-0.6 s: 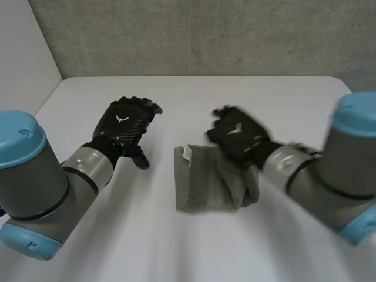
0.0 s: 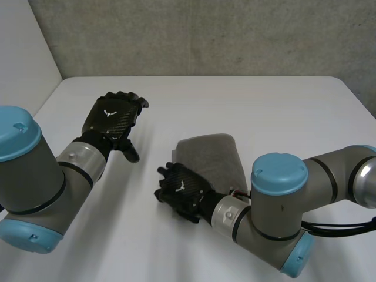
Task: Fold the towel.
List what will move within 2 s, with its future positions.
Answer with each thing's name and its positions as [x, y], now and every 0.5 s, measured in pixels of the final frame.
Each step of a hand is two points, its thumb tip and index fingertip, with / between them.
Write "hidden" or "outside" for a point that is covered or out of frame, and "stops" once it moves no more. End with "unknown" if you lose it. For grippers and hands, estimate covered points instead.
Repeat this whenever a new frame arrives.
left robot hand: [136, 160]/[147, 106] [140, 139]/[150, 83] [181, 170]/[191, 121] [187, 196]/[193, 150] [186, 197]/[190, 151]
right robot hand: [166, 201]/[157, 196] [213, 189]/[193, 150] [242, 189]/[223, 140] [234, 194]/[219, 149] [229, 196]/[210, 150]

